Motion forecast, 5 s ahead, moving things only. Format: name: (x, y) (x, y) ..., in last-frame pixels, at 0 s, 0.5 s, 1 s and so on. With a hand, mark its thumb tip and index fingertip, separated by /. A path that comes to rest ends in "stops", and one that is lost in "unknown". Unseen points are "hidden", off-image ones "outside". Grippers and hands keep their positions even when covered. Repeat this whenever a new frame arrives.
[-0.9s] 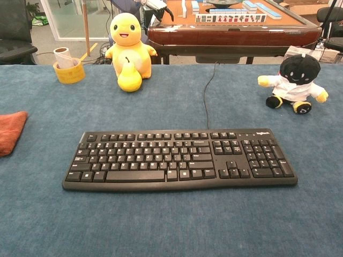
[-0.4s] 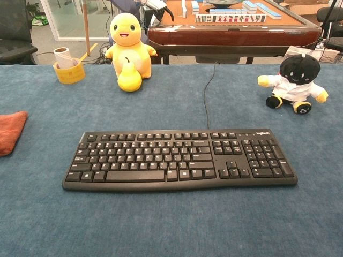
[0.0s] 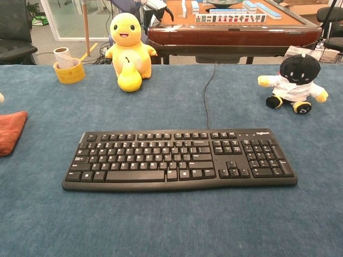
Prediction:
left robot hand: (0, 123)/(3, 100) (34, 122)/(66, 101) (53, 126)/(85, 113) (65, 137)/(94, 126) (71, 145)/(99, 135) (68, 149)/(95, 140) (65, 153)/(91, 144) (65, 154)/(90, 145) (60, 146)/(86, 136) (31, 130)/(53, 116) (0, 130)/(3, 110)

